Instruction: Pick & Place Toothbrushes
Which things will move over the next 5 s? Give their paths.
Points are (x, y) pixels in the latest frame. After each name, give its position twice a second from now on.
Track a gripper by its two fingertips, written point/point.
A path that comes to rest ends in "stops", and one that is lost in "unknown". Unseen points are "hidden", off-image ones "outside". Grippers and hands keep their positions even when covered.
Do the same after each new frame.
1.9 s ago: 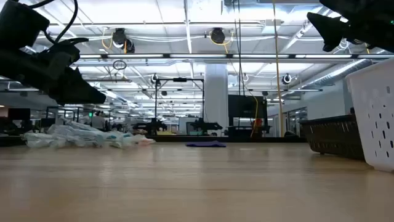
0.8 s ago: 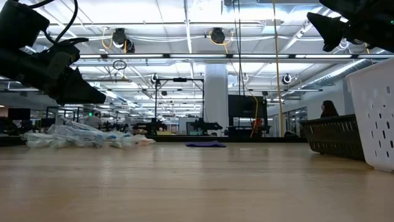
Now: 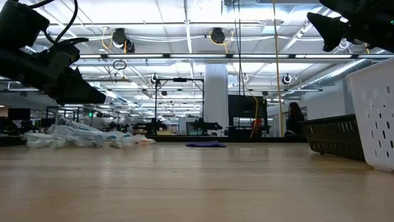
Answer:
robot's left gripper: (106, 99)/(107, 97) (108, 95)/(108, 94) (113, 72)/(115, 67) (118, 74)/(122, 71) (135, 101)/(140, 97) (137, 122)/(144, 120) (131, 139)/(143, 136) (137, 137)/(151, 133) (139, 143)/(153, 139) (139, 144)/(149, 142) (145, 139)/(145, 139)
robot's right gripper: (317, 11)/(306, 25) (318, 9)/(307, 23) (318, 5)/(308, 19) (294, 33)/(289, 44) (298, 30)/(285, 41) (304, 33)/(289, 46) stops

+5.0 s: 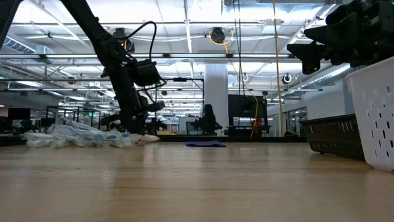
wrapped orange toothbrush: (137, 138) (163, 99) (192, 61) (220, 48) (248, 48) (263, 48) (269, 47) (268, 47) (267, 46) (278, 50) (318, 34)
robot's left gripper: (145, 139)/(145, 139) (168, 91)/(169, 91) (196, 60)/(196, 59) (223, 47)/(223, 46) (252, 48)/(252, 47) (269, 52)/(270, 51) (270, 49)/(270, 48) (271, 48)/(271, 47) (269, 53)/(270, 51) (260, 56)/(269, 46) (247, 62)/(256, 53)
robot's right gripper: (304, 34)/(289, 47) (304, 34)/(288, 48) (294, 38)/(284, 52) (289, 28)/(280, 43) (276, 29)/(270, 44) (273, 31)/(267, 46) (272, 31)/(268, 42) (267, 28)/(266, 32) (265, 27)/(264, 28) (274, 29)/(273, 30) (310, 3)/(309, 5)

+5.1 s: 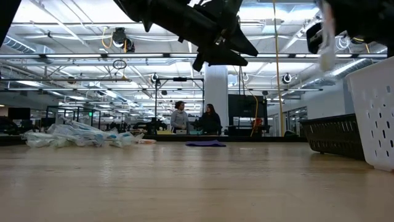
wrapped orange toothbrush: (327, 30) (385, 22) hidden hidden hidden hidden hidden hidden hidden hidden hidden
robot's left gripper: (247, 62)/(256, 53) (245, 64)/(254, 56) (245, 64)/(254, 56) (245, 65)/(254, 56) (245, 65)/(254, 56) (245, 65)/(253, 57) (236, 74)/(245, 67) (165, 88)/(172, 90) (144, 104)/(149, 107) (137, 123)/(138, 126) (133, 132)/(132, 135)
robot's right gripper: outside outside outside outside outside outside outside (371, 0)/(346, 8) (331, 23)/(317, 27) (300, 41)/(292, 43) (292, 47)/(285, 49)

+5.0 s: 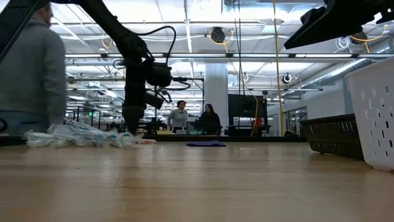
wrapped orange toothbrush: (130, 141) (130, 141) (132, 141) (133, 124) (153, 88) (184, 43) (199, 16) (226, 24) (253, 32) (253, 35) (253, 37)
robot's left gripper: (133, 132)/(132, 135) (132, 141)/(131, 144) (131, 145)/(131, 145) (135, 130)/(135, 130) (162, 83)/(163, 83) (191, 39)/(191, 38) outside (241, 3)/(242, 2) (260, 14)/(260, 14) (259, 19)/(260, 18) (259, 19)/(260, 18)
robot's right gripper: (292, 47)/(285, 49) (292, 46)/(284, 48) (287, 48)/(281, 49) (287, 48)/(280, 49) (285, 46)/(279, 48) (279, 33)/(274, 37) (260, 19)/(259, 24) (257, 0)/(255, 8) outside/(256, 5) outside/(255, 7) (256, 3)/(256, 4)

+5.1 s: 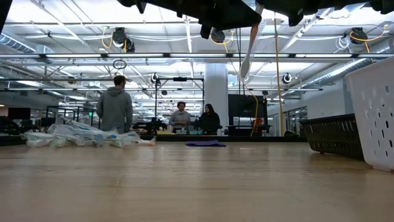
wrapped orange toothbrush: (253, 38) (270, 33) (326, 17) hidden hidden hidden (390, 35) stops
robot's left gripper: (259, 19)/(260, 18) (253, 19)/(258, 12) (236, 34)/(242, 28) (236, 34)/(242, 28) (236, 34)/(243, 28) (236, 34)/(243, 28) (236, 36)/(242, 30) (215, 59)/(222, 57) (171, 98)/(177, 98) (135, 110)/(141, 111) (119, 112)/(122, 113)
robot's right gripper: (256, 3)/(256, 4) (268, 0)/(268, 1) outside outside outside outside outside outside/(383, 5) (308, 34)/(296, 43) (280, 54)/(274, 60) (275, 58)/(270, 63)

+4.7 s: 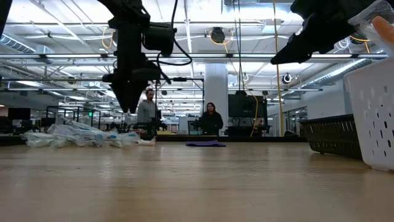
wrapped blue toothbrush: (106, 135) (106, 135) (108, 136) (114, 137) (117, 127) (120, 114) (134, 88) (157, 54) (183, 31) (213, 25) (237, 30)
robot's left gripper: (123, 112)/(129, 113) (115, 115)/(114, 117) (111, 132)/(107, 135) (118, 141)/(114, 144) (114, 141)/(114, 141) (119, 120)/(119, 121) (135, 87)/(135, 87) (163, 53)/(163, 53) (183, 22)/(183, 22) (217, 12)/(217, 11) (242, 16)/(242, 16)
robot's right gripper: (276, 57)/(271, 62) (276, 58)/(270, 63) (274, 56)/(269, 61) (274, 56)/(269, 61) (274, 57)/(269, 61) (274, 57)/(269, 61) (274, 57)/(269, 61) (271, 52)/(267, 57) (263, 31)/(259, 38) (258, 9)/(255, 18) (251, 9)/(249, 18)

